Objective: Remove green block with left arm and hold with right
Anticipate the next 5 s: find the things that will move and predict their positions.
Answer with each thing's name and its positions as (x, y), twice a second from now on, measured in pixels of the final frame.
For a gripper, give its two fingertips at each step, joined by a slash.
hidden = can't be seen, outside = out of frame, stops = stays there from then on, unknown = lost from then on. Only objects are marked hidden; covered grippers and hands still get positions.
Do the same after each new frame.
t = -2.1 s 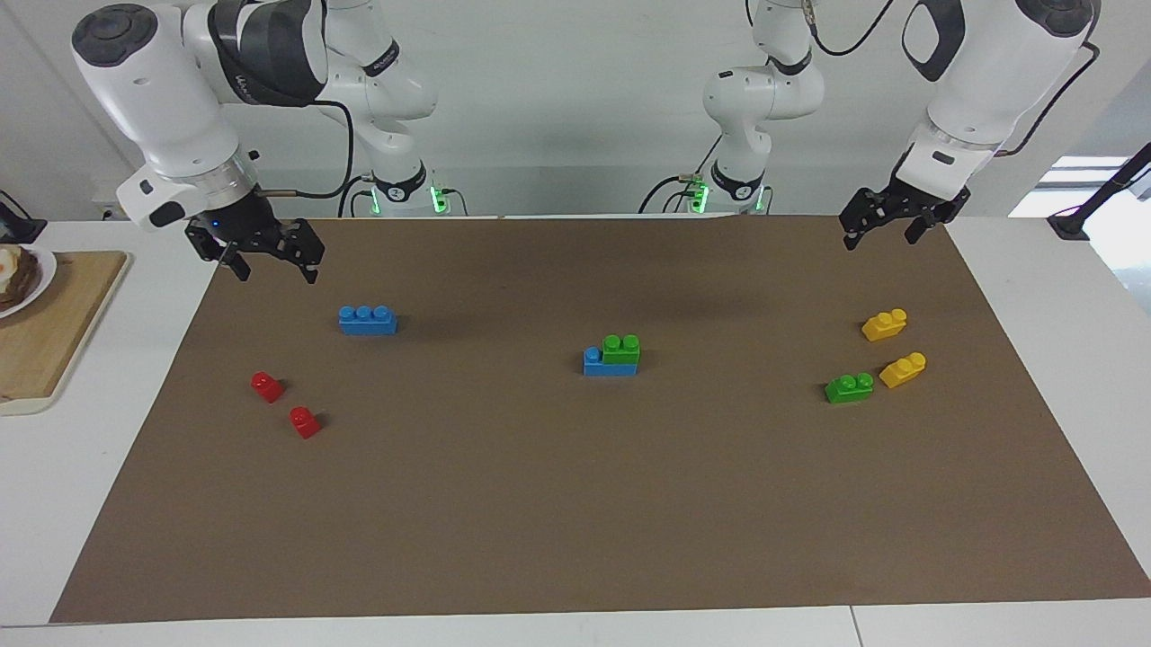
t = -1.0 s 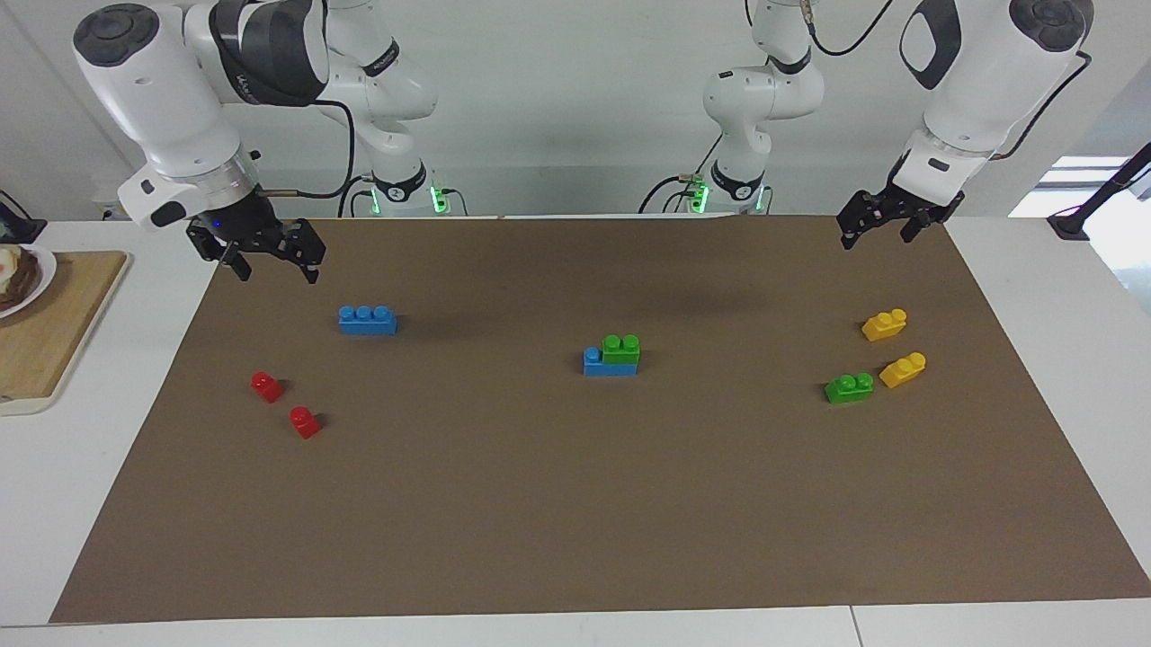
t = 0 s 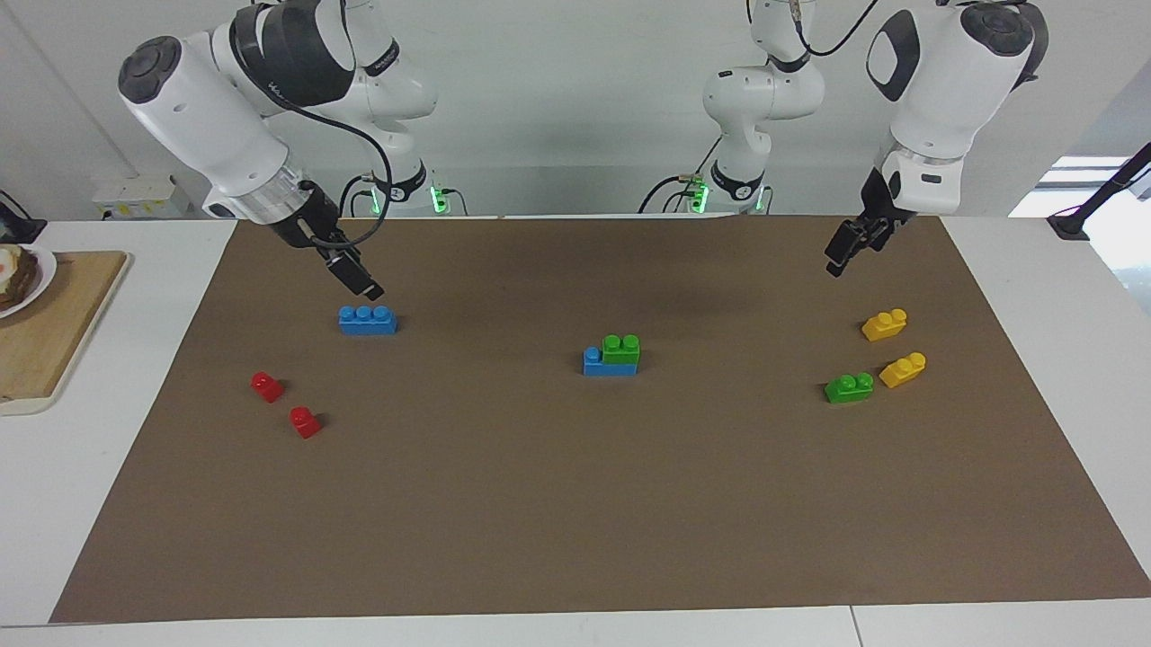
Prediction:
robot's left gripper: (835, 275)/(868, 248) (811, 286)/(811, 247) (750, 308)/(737, 264) (694, 342)/(679, 296) (660, 350)/(644, 305) (637, 358)/(623, 314) (636, 364)/(622, 321) stops
robot's right gripper: (371, 259)/(389, 296) (453, 276)/(460, 321) (507, 297)/(511, 342) (533, 313)/(535, 358) (555, 324)/(558, 367) (577, 335)/(579, 377) (583, 338)/(586, 378) (587, 340)/(590, 380) (585, 345)/(588, 384) (594, 348)/(597, 377) (595, 359)/(596, 374)

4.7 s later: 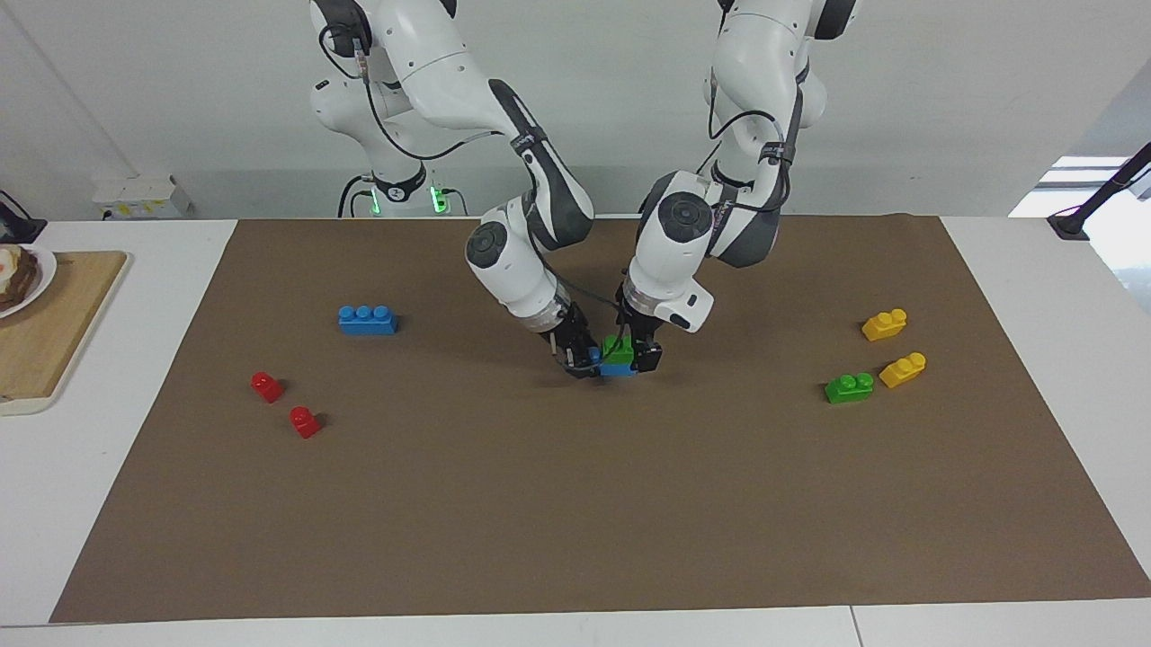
green block: (621, 349) (619, 349) (617, 349) (614, 349) (625, 347) (691, 317) (768, 296) (819, 291) (828, 316) (827, 327) (824, 328)
long blue block: (610, 361) (608, 363) (608, 363) (608, 364) (608, 365) (576, 381) (483, 381) (406, 383) (381, 382) stops
robot's left gripper: (636, 369)/(622, 327) (631, 367)/(618, 325) (628, 363)/(621, 341) (627, 361)/(622, 344) (644, 353)/(640, 336) (707, 330)/(709, 313) (780, 310)/(788, 297) (830, 306)/(844, 299) (827, 326)/(842, 323) (816, 334)/(833, 333) (810, 334)/(838, 331)
robot's right gripper: (595, 356)/(597, 374) (594, 360)/(595, 374) (594, 362)/(595, 376) (594, 363)/(594, 377) (593, 365)/(593, 379) (557, 382)/(556, 398) (458, 382)/(458, 400) (374, 384)/(372, 400) (361, 378)/(359, 395) stops

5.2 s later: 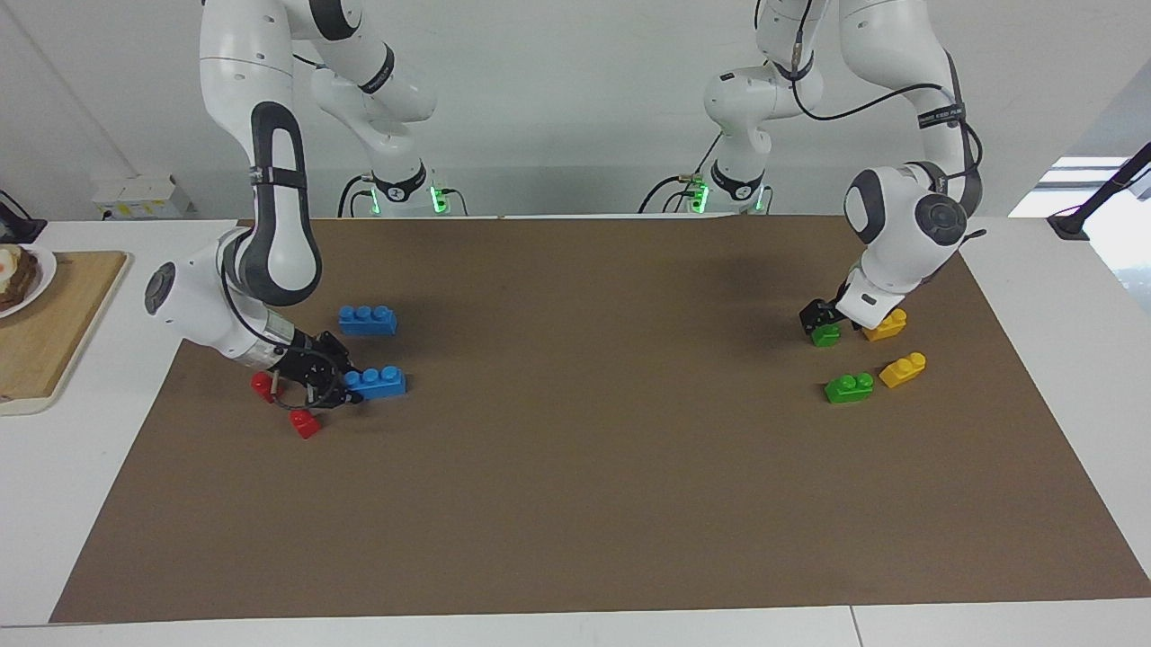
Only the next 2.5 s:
robot's left gripper: (809, 332)/(852, 327) (844, 306)/(893, 300) (875, 280)/(928, 273) (854, 275)/(910, 271) (853, 277)/(909, 272) (852, 265)/(909, 260)
robot's right gripper: (363, 382)/(362, 401) (353, 359)/(350, 402) (337, 332)/(330, 376) (300, 292)/(329, 316) (258, 281)/(315, 284) (243, 281)/(303, 282)

